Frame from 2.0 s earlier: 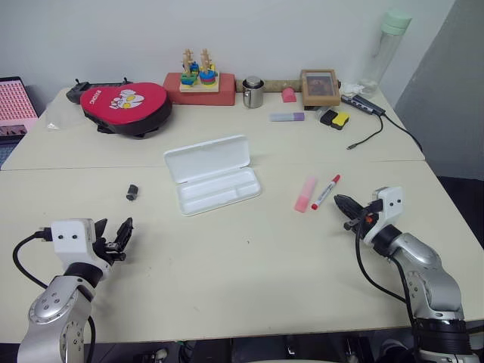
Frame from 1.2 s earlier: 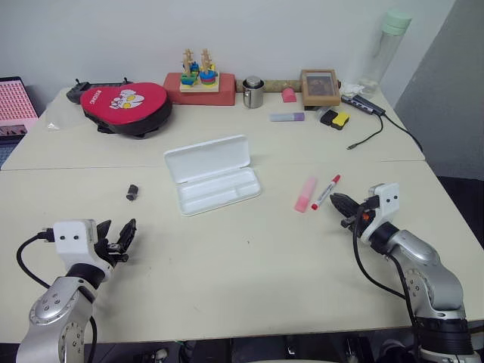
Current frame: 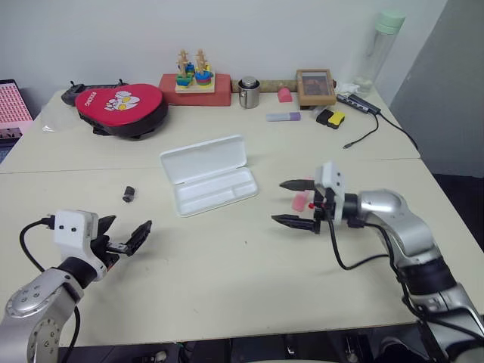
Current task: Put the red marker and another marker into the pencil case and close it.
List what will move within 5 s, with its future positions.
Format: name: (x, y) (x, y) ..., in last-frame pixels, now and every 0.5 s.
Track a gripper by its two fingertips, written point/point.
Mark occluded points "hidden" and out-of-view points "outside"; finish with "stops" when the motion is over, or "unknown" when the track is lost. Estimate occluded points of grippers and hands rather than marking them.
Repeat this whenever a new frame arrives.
white plastic pencil case: (212, 175) (212, 175) (212, 175) (214, 175) (225, 172) (224, 186) (242, 211) (239, 219) (238, 227) stops
left gripper: (116, 216)/(151, 221) (134, 227)/(166, 241) (138, 233)/(170, 247) (141, 233)/(174, 247) (143, 231)/(175, 246) (144, 231)/(176, 244) (147, 232)/(178, 246) (149, 228)/(179, 242) (149, 225)/(178, 239) (150, 221)/(177, 243) (171, 217)/(191, 252)
right gripper: (279, 185)/(271, 217) (246, 188)/(246, 220) (240, 193)/(240, 224) (243, 192)/(242, 218) (247, 201)/(247, 210) (253, 211)/(252, 216) (271, 238)/(270, 244) (271, 234)/(272, 247) (272, 227)/(275, 248) (297, 196)/(295, 215) (316, 177)/(308, 190)

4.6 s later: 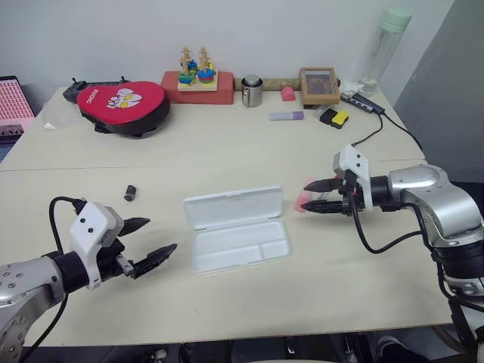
red-capped white marker: (326, 192) (326, 192) (326, 192) (327, 193) (330, 195) (333, 196) (334, 195) (317, 201) (278, 219) (250, 227) (241, 230)
left gripper: (150, 220)/(177, 244) (176, 216)/(194, 254) (193, 225)/(208, 267) (196, 229)/(210, 270) (198, 229)/(212, 270) (199, 229)/(214, 269) (203, 222)/(218, 262) (200, 208)/(218, 245) (182, 191)/(202, 225) (171, 180)/(193, 211) (169, 181)/(191, 212)
right gripper: (303, 188)/(300, 206) (319, 174)/(309, 186) (326, 177)/(314, 184) (330, 182)/(318, 186) (330, 188)/(318, 190) (331, 190)/(323, 192) (330, 187)/(324, 191) (310, 193)/(306, 201) (270, 213)/(269, 223) (242, 222)/(244, 232) (238, 215)/(239, 231)

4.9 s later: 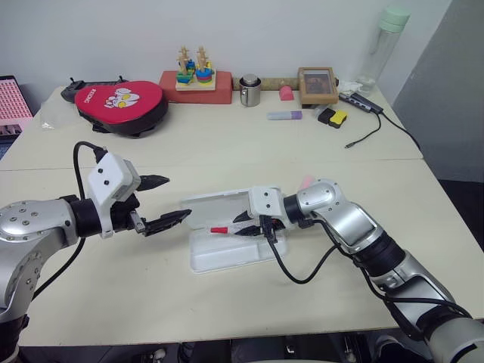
pink highlighter: (302, 194) (302, 194) (298, 193) (298, 193) (298, 193) (297, 191) (297, 192) (294, 191) (298, 192) (307, 194) (327, 189)
left gripper: (169, 180)/(191, 211) (169, 186)/(191, 218) (170, 185)/(191, 217) (173, 188)/(194, 219) (176, 191)/(197, 222) (177, 192)/(198, 223) (179, 192)/(200, 222) stops
right gripper: (233, 222)/(234, 234) (259, 190)/(259, 220) (292, 172)/(284, 196) (302, 167)/(286, 180) (304, 177)/(291, 185) (303, 184)/(289, 188) (305, 184)/(291, 188) (300, 186)/(283, 188) (302, 187)/(286, 189) (307, 187)/(295, 190) (323, 181)/(314, 186)

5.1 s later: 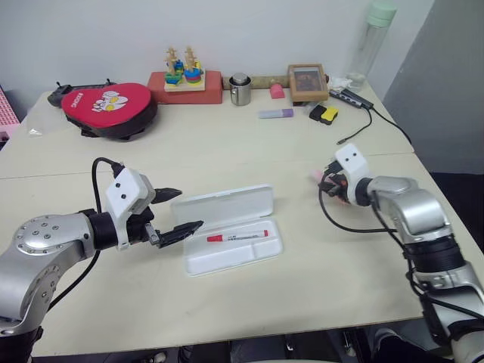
pink highlighter: (332, 188) (312, 218) (273, 240) (251, 248) (230, 254) (228, 254) (222, 257) (217, 262) stops
left gripper: (182, 192)/(203, 222) (162, 229)/(177, 265) (160, 228)/(170, 268) (167, 224)/(172, 264) (173, 218)/(172, 258) (176, 218)/(173, 258) (178, 218)/(176, 258) (179, 211)/(181, 248) (159, 193)/(175, 221) (115, 193)/(140, 206) (109, 195)/(136, 202)
right gripper: (327, 179)/(318, 185) (299, 209)/(298, 226) (260, 234)/(263, 253) (239, 241)/(242, 259) (219, 246)/(221, 264) (216, 247)/(218, 264) (218, 234)/(221, 260) (234, 212)/(237, 252) (275, 192)/(275, 230) (267, 179)/(265, 218) (265, 180)/(263, 220)

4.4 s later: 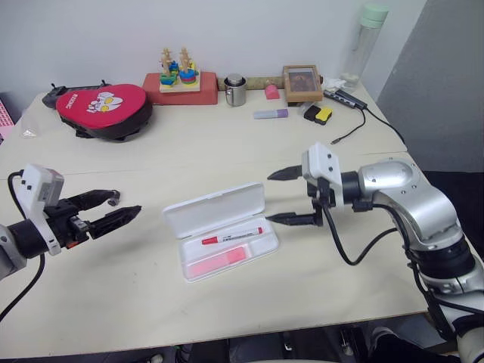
small black cap: (114, 197) (114, 197) (114, 197) (114, 197) (114, 197) (116, 193) (118, 178) (121, 162) (189, 164) (234, 202) (253, 221)
left gripper: (116, 193)/(141, 207) (110, 195)/(137, 203) (104, 197)/(132, 199) (106, 197)/(133, 197) (109, 197)/(126, 198) (111, 194)/(122, 196) (114, 178)/(124, 181) (117, 163)/(127, 166) (183, 162)/(193, 169) (228, 197)/(235, 207) (249, 216)/(254, 226)
right gripper: (267, 178)/(265, 218) (265, 180)/(264, 220) (263, 182)/(262, 222) (263, 182)/(261, 222) (264, 183)/(262, 222) (266, 183)/(265, 223) (266, 178)/(265, 220) (266, 174)/(265, 217) (279, 176)/(279, 216) (283, 179)/(283, 217) (285, 180)/(285, 218)

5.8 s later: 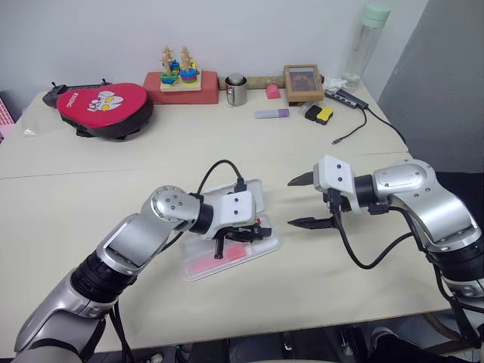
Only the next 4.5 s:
small black cap: (263, 232) (262, 243) (260, 246) stops
left gripper: (259, 228)/(262, 237) (266, 225)/(260, 245) (270, 204)/(270, 242) (228, 197)/(237, 235) (175, 195)/(193, 228) (149, 206)/(172, 233) (141, 219)/(166, 240) (139, 225)/(164, 245) (145, 222)/(169, 245) (151, 219)/(174, 243)
right gripper: (287, 185)/(287, 222) (287, 185)/(287, 222) (287, 185)/(287, 222) (286, 184)/(287, 222) (285, 182)/(286, 221) (285, 180)/(285, 210) (287, 176)/(286, 194) (275, 171)/(275, 178) (253, 174)/(254, 178) (244, 176)/(245, 179)

